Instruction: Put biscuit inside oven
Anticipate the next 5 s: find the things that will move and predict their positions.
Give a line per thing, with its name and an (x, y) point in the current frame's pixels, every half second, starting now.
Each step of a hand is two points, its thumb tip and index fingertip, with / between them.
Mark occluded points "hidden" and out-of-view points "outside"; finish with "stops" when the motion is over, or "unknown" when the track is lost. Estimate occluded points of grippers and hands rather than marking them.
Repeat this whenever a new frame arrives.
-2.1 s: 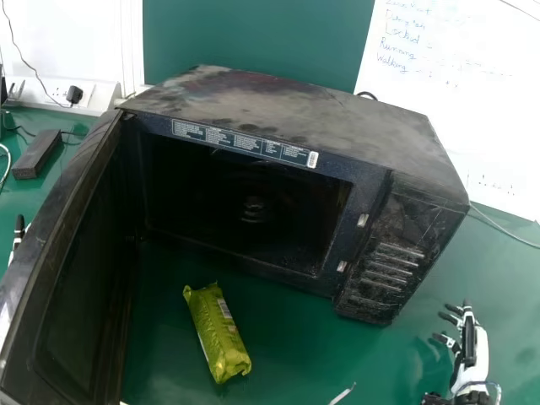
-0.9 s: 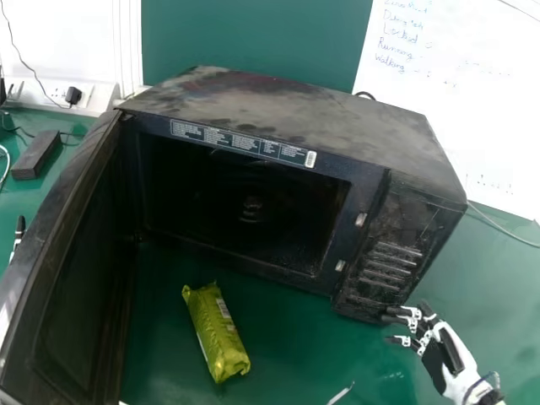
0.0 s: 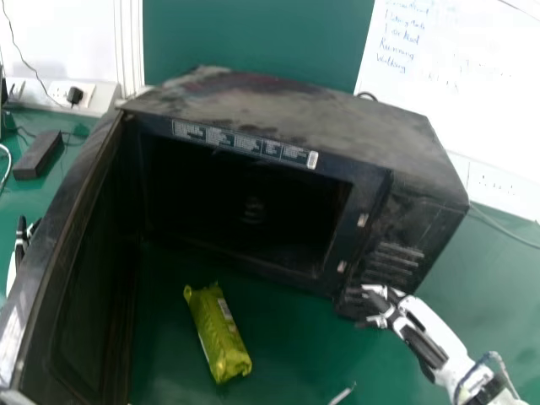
green biscuit packet: (217, 332) (217, 332) (217, 332) (217, 332) (217, 332) (217, 332) (217, 332) (215, 332) (209, 333) (204, 332) (205, 327)
right robot hand: (364, 292)/(347, 289) (332, 303)/(345, 290) (282, 316)/(314, 291) (239, 315)/(281, 285) (219, 318)/(265, 286) (208, 330)/(254, 295) (196, 339)/(241, 306) (189, 338)/(232, 309) (188, 341)/(221, 313) (185, 340)/(210, 313) (187, 334)/(212, 309)

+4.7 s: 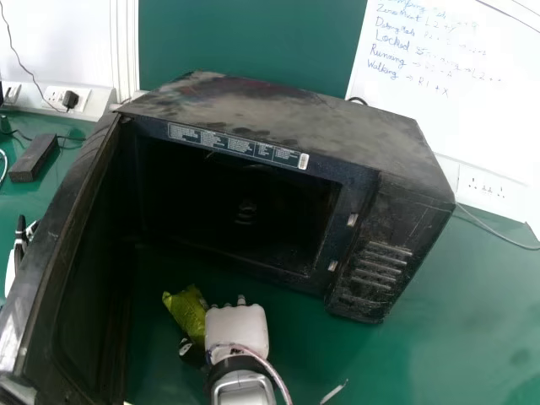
green biscuit packet: (202, 331) (206, 325) (211, 318) (216, 312) (222, 291) (225, 265) (227, 247) (231, 237) (234, 226) (235, 216) (239, 208)
right robot hand: (184, 337)/(207, 312) (190, 332)/(215, 307) (195, 326)/(223, 301) (201, 321)/(231, 295) (207, 297)/(239, 273) (209, 269)/(242, 247) (212, 251)/(245, 230) (217, 240)/(247, 220) (221, 230)/(249, 210) (222, 219)/(249, 200) (227, 212)/(252, 193)

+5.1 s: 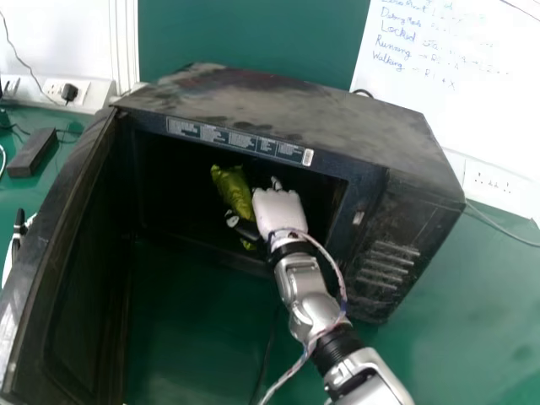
green biscuit packet: (240, 207) (249, 203) (254, 208) (257, 211) stops
left robot hand: (20, 210)/(46, 211) (19, 210)/(45, 212) (19, 210)/(44, 212) (19, 210)/(44, 212) (19, 211)/(44, 212) (19, 211)/(44, 212) (19, 211)/(44, 213) (20, 212)/(44, 215) (21, 212)/(44, 216) (22, 213)/(44, 217) (24, 222)/(47, 217)
right robot hand: (229, 211)/(253, 192) (239, 208)/(262, 189) (239, 211)/(267, 189) (232, 214)/(264, 188) (213, 218)/(250, 186) (200, 231)/(241, 192) (197, 256)/(239, 211) (195, 280)/(238, 230) (209, 295)/(250, 251) (260, 302)/(276, 280) (326, 306)/(322, 304)

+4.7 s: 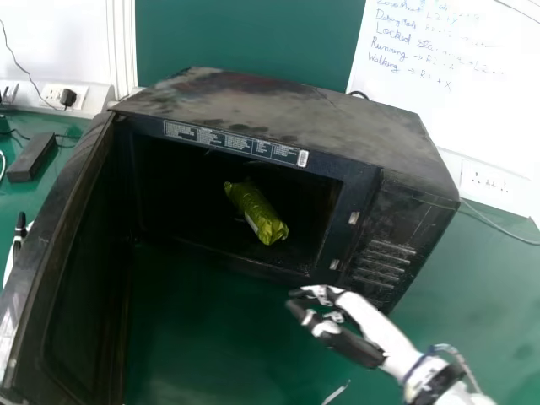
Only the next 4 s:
black microwave door: (78, 284) (78, 284) (78, 284) (88, 283) (107, 282) (149, 271) (208, 256) (239, 221) (245, 213)
left robot hand: (22, 213)/(45, 218) (25, 228)/(49, 216) (28, 243)/(52, 215) (35, 262)/(69, 219) (45, 283)/(93, 226) (65, 302)/(120, 232) (91, 319)/(148, 235) (170, 301)/(199, 258) (195, 283)/(211, 252)
right robot hand: (288, 303)/(289, 294) (351, 307)/(345, 311) (414, 312)/(400, 327) (440, 313)/(423, 333) (440, 311)/(425, 332) stops

